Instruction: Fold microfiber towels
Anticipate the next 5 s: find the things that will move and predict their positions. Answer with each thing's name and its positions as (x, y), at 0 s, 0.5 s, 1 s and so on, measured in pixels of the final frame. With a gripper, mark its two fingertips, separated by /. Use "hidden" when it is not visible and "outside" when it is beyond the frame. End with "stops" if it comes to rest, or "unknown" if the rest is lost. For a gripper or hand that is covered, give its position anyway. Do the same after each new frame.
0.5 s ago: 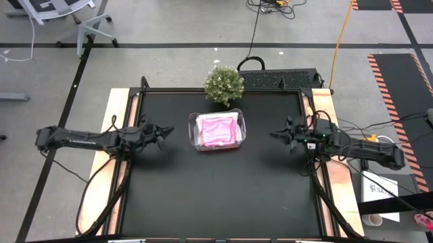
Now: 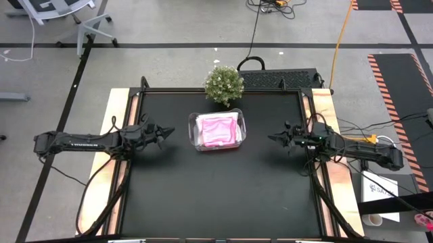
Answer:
robot's left gripper: (175, 129)/(175, 129) (175, 129)/(175, 129) (173, 126)/(174, 127) (163, 118)/(163, 118) stops

